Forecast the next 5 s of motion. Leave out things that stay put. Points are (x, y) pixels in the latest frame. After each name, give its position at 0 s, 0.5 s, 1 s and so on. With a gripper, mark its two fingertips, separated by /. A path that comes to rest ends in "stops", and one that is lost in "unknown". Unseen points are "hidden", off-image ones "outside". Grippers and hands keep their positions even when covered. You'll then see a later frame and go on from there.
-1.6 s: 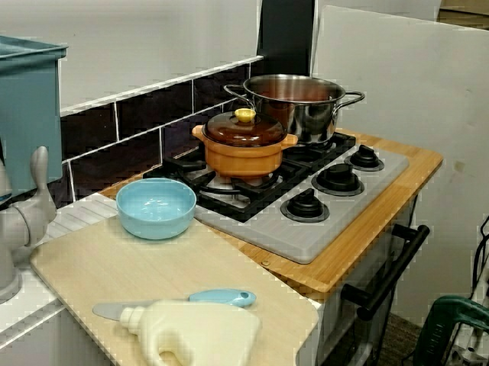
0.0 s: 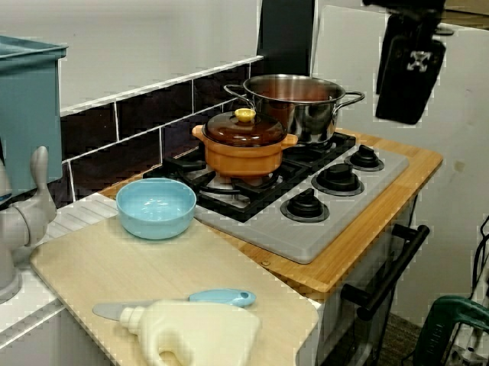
black robot gripper: (396, 120)/(393, 95) (327, 179)/(325, 149) (269, 232)/(271, 199) (230, 278)/(237, 243) (197, 306)/(211, 269) (173, 307)/(197, 268) (148, 309)/(183, 267) (138, 318)/(172, 272) (128, 327)/(161, 278) (123, 335)/(155, 284) (120, 343)/(152, 292)

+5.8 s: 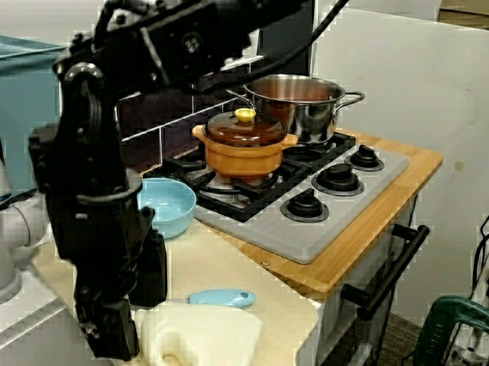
white plastic jug: (196, 339) (199, 341) (202, 344) (203, 343) (206, 339) (210, 329) (214, 317) (217, 299) (223, 261) (228, 223) (240, 194)
black robot gripper: (115, 356)/(148, 304) (120, 350)/(146, 309) (125, 345)/(143, 313) (126, 344)/(144, 313) (128, 340)/(146, 309) (132, 329)/(150, 299) (136, 313)/(154, 283) (141, 291)/(158, 262) (148, 250)/(165, 224) (155, 209)/(172, 186) (170, 179)/(186, 159)

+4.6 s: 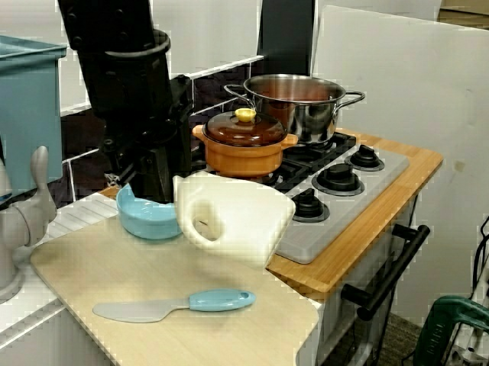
white plastic jug: (229, 215) (243, 189) (254, 166) (262, 147) (270, 128) (273, 124) (277, 120) (270, 121) (256, 125) (242, 128) (226, 132)
black robot gripper: (157, 201)/(173, 178) (173, 174)/(189, 154) (187, 150)/(201, 132) (196, 129)/(208, 113) (205, 109)/(215, 95) (210, 99)/(218, 86) (214, 89)/(221, 78) (212, 85)/(214, 72) (206, 83)/(202, 69) (199, 82)/(191, 67) (192, 82)/(179, 64)

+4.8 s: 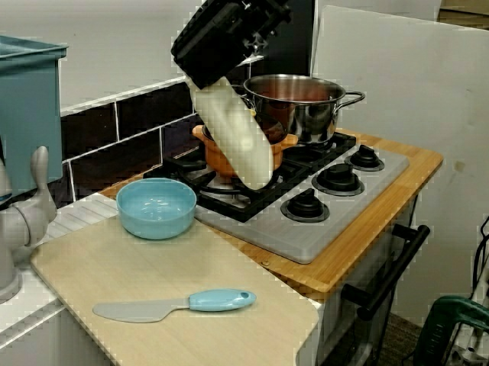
white plastic jug: (234, 130) (219, 136) (220, 145) (216, 158) (209, 175) (201, 193) (195, 205) (193, 211) (190, 217) (195, 208) (198, 204)
black robot gripper: (196, 81)/(183, 65) (189, 84)/(176, 66) (193, 95)/(181, 75) (191, 110)/(180, 90) (186, 128)/(176, 108) (181, 146)/(172, 126) (176, 160)/(168, 140) (172, 168)/(163, 147) (167, 175)/(158, 155) (172, 165)/(163, 145) (176, 160)/(167, 140)

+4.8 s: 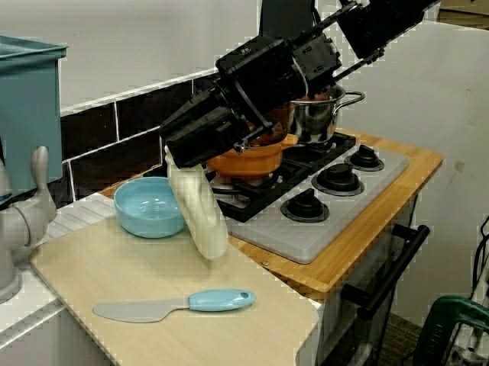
white plastic jug: (198, 203) (198, 207) (198, 211) (199, 215) (202, 217) (202, 218) (202, 219) (202, 224) (202, 230) stops
black robot gripper: (174, 159)/(166, 139) (178, 162)/(169, 142) (181, 165)/(172, 145) (184, 169)/(174, 148) (189, 170)/(179, 149) (189, 172)/(178, 151) (189, 174)/(178, 153) (193, 177)/(176, 152) (196, 180)/(175, 151) (197, 178)/(174, 149) (196, 174)/(173, 145)

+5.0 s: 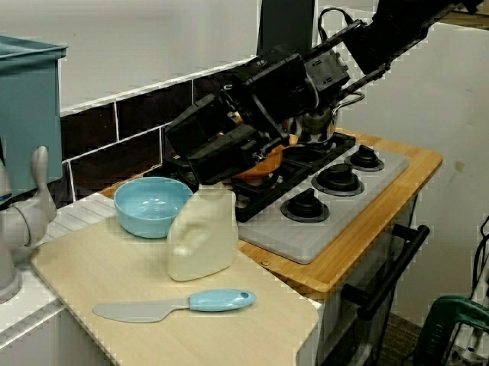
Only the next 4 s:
black robot gripper: (196, 174)/(173, 145) (195, 157)/(171, 126) (195, 141)/(170, 107) (190, 123)/(167, 89) (181, 105)/(161, 73) (175, 90)/(158, 60) (178, 88)/(164, 60) (181, 87)/(169, 60) (191, 88)/(183, 63)

